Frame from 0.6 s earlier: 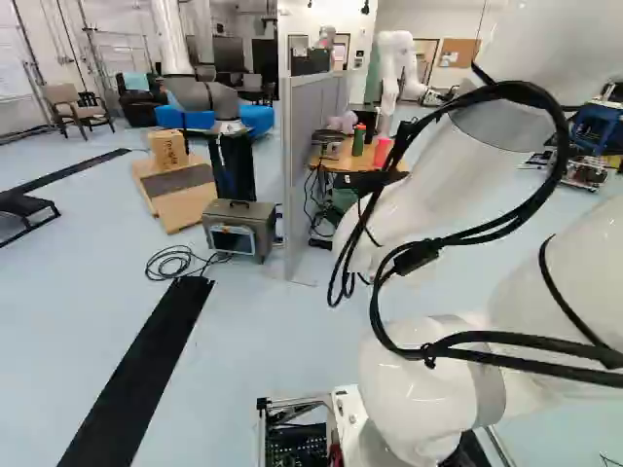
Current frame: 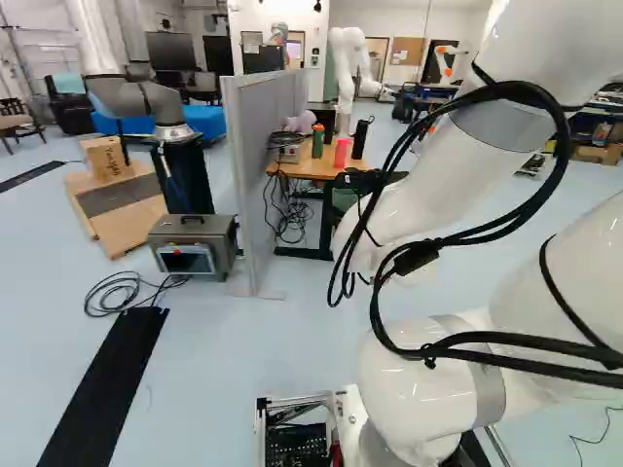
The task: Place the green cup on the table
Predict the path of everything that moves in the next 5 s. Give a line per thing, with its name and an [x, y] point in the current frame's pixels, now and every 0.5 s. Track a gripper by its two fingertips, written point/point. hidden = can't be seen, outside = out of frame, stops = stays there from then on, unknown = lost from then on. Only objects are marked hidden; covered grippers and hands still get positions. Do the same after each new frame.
green cup: [348, 207] [348, 207] [348, 207] [343, 201] [337, 189] [332, 177] [330, 167] [328, 169] [325, 173] [322, 176] [317, 183]
black robot gripper: [331, 208]/[364, 211] [331, 208]/[364, 211] [331, 208]/[364, 211] [327, 203]/[360, 206] [322, 191]/[352, 194] [318, 179]/[346, 182] [316, 170]/[344, 173] [315, 172]/[342, 175] [313, 176]/[339, 179] [311, 178]/[335, 181] [305, 184]/[329, 186]

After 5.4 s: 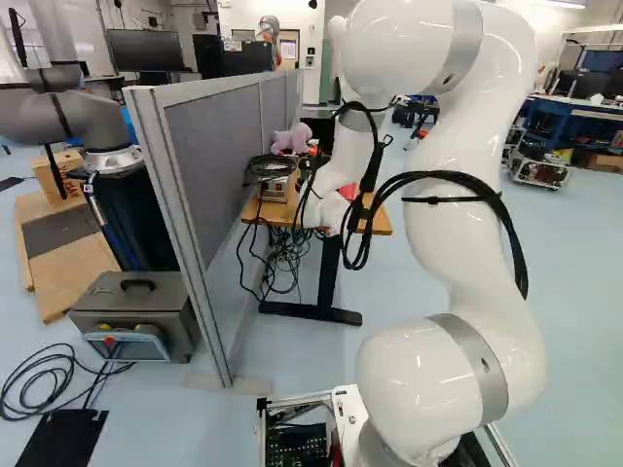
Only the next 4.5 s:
black robot gripper: [300, 189]/[323, 192] [298, 191]/[321, 194] [290, 191]/[329, 194] [288, 188]/[330, 191] [289, 187]/[331, 190] [290, 187]/[332, 190] [295, 189]/[337, 191] [301, 194]/[346, 197] [309, 201]/[355, 204] [316, 208]/[365, 211]

